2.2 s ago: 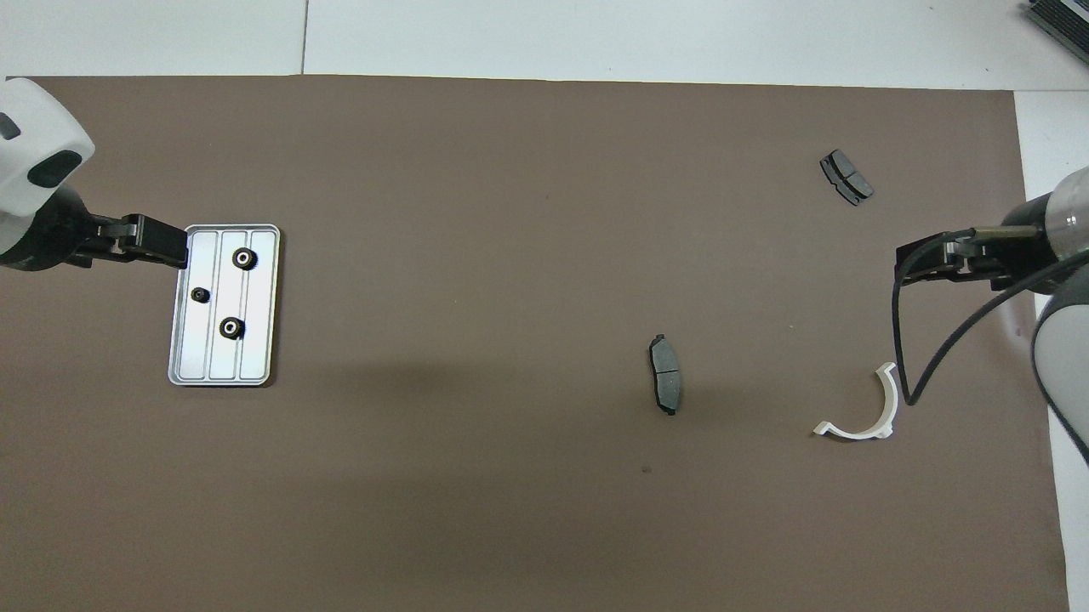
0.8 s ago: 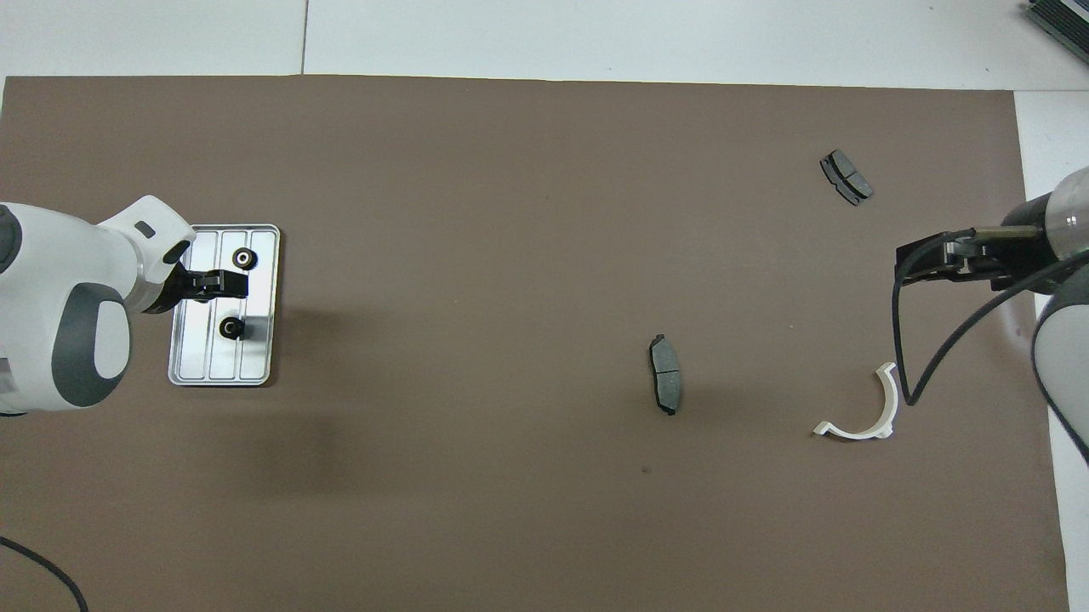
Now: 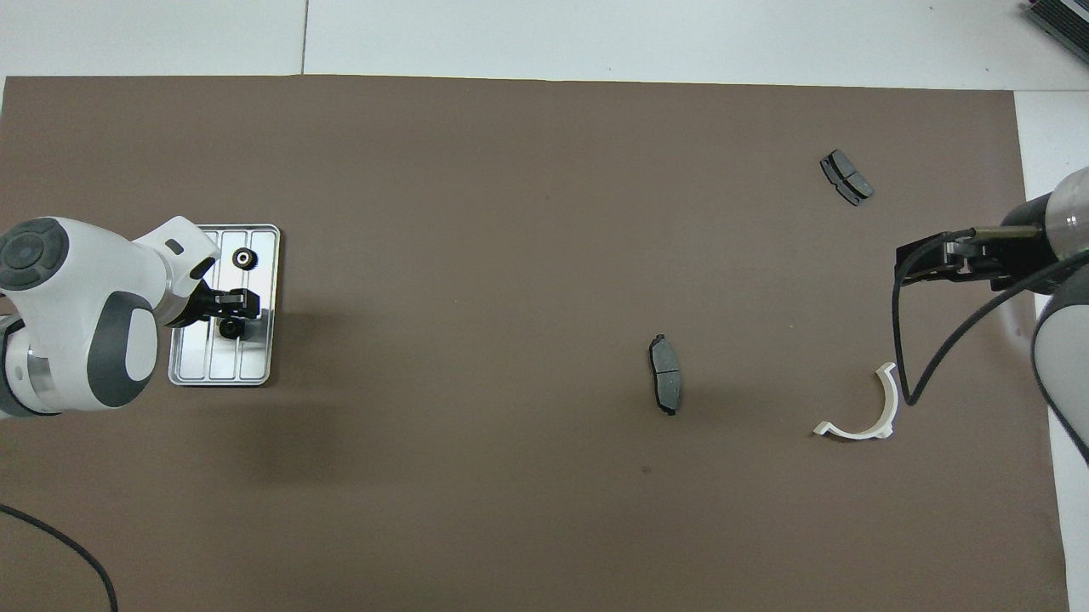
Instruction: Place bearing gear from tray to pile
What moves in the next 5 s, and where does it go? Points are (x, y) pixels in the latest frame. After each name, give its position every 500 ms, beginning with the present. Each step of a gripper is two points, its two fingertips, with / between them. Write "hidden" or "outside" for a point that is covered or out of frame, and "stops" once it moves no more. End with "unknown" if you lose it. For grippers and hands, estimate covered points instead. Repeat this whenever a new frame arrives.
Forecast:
black bearing gear: (231, 328) (231, 328) (229, 323) (287, 311) hidden hidden hidden (499, 335) (499, 335) (499, 335) hidden
robot's left gripper: (248, 306)/(201, 309) (244, 315)/(215, 317) (237, 315)/(214, 317) (268, 282)/(245, 286) (420, 302)/(398, 309) (496, 316)/(474, 322) (484, 285)/(433, 302) (292, 232)/(232, 246) (251, 245)/(196, 253) (254, 242)/(210, 249) (254, 242)/(221, 247)
robot's right gripper: (995, 277)/(904, 273) (995, 277)/(904, 273) (995, 277)/(904, 273) (995, 277)/(904, 273) (995, 277)/(904, 273) (995, 277)/(904, 273) (995, 278)/(904, 274) (930, 272)/(841, 276) (720, 287)/(642, 280) (602, 310)/(536, 301) (558, 333)/(498, 327)

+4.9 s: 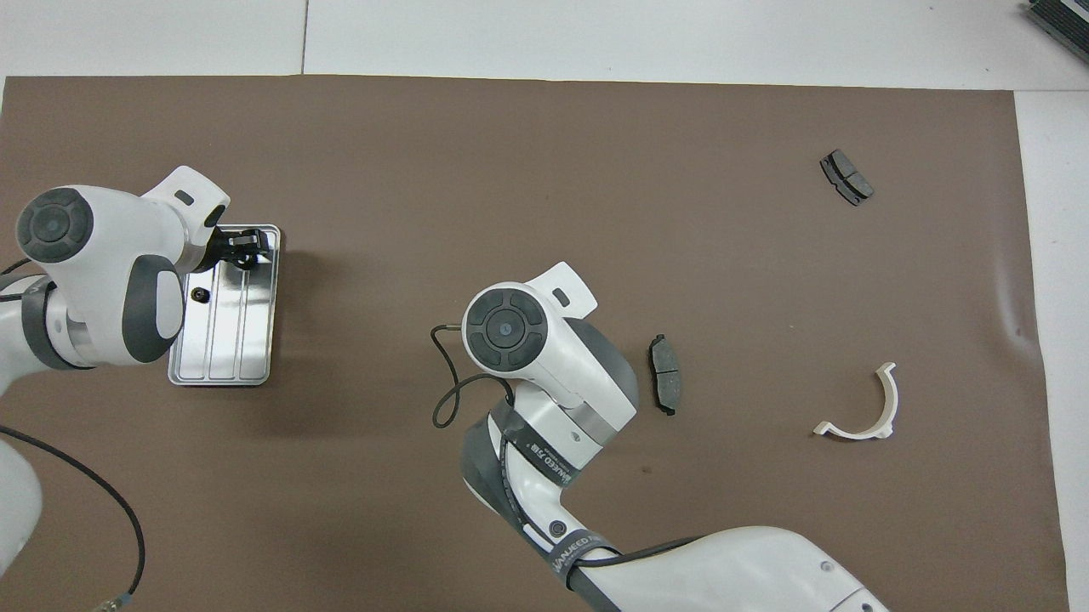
black bearing gear: (245, 258) (243, 257) (256, 247) (294, 234) (417, 255) hidden (499, 320) stops
robot's left gripper: (256, 242)/(218, 248) (249, 242)/(228, 245) (236, 221)/(215, 225) (300, 215)/(280, 222) (428, 239)/(408, 247) (506, 296)/(481, 304) (467, 254)/(412, 279) (282, 216)/(222, 235) (222, 256)/(161, 265) (224, 277)/(179, 284) (209, 282)/(192, 285)
robot's right gripper: (561, 333)/(501, 326) (536, 330)/(483, 326) (526, 326)/(483, 322) (516, 316)/(494, 314) (626, 287)/(603, 285) (775, 280)/(752, 281) (864, 281)/(842, 282) (882, 285)/(854, 284) (842, 263)/(779, 263) (708, 282)/(645, 273) (589, 298)/(530, 283)

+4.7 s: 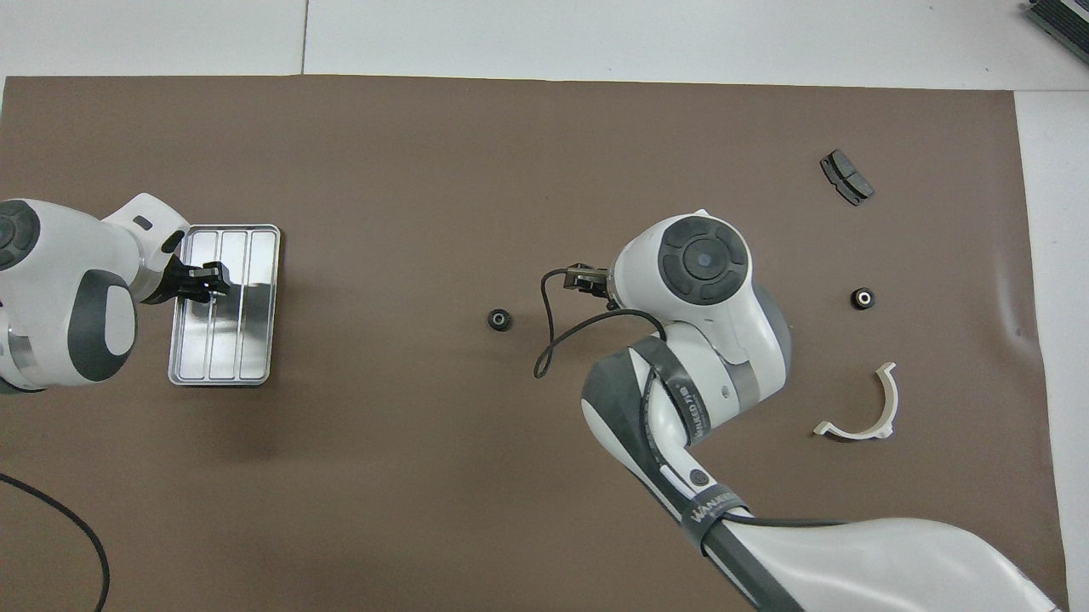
black bearing gear: (499, 320) (499, 320) hidden hidden hidden hidden hidden hidden hidden hidden (781, 365)
small black bearing gear: (199, 294) (199, 294) (201, 278) (220, 266) (283, 262) (389, 270) hidden (505, 315) stops
robot's left gripper: (218, 281)/(182, 287) (207, 281)/(192, 283) (201, 259)/(185, 262) (218, 254)/(202, 256) (277, 250)/(262, 254) (392, 255)/(378, 261) (474, 277)/(459, 283) (526, 288)/(488, 301) (441, 198)/(386, 231) (254, 162)/(195, 196) (122, 208)/(35, 222)
robot's right gripper: (652, 294)/(591, 283) (568, 305)/(511, 291) (537, 311)/(486, 301) (522, 316)/(487, 309) (515, 314)/(493, 310) (538, 311)/(517, 306) (672, 316)/(649, 314) (751, 340)/(729, 340) (799, 358)/(774, 361) (753, 343)/(693, 347) (637, 333)/(575, 330)

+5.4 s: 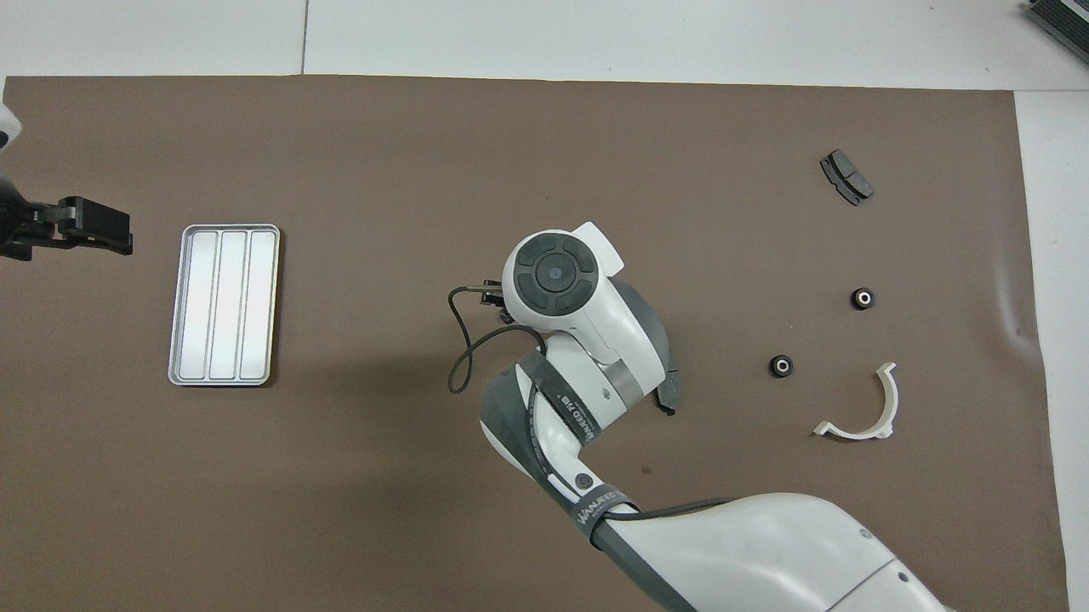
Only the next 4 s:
small black bearing gear: (505, 315) hidden hidden hidden hidden (790, 240) stops
robot's left gripper: (114, 240)/(17, 247) (160, 255)/(71, 258) stops
robot's right gripper: (572, 305)/(511, 297) (533, 306)/(486, 300) (519, 315)/(496, 312) (540, 293)/(525, 291) (681, 245)/(665, 244) (787, 236)/(771, 235) (821, 233)/(773, 233) (874, 230)/(804, 229) (961, 271)/(874, 269)

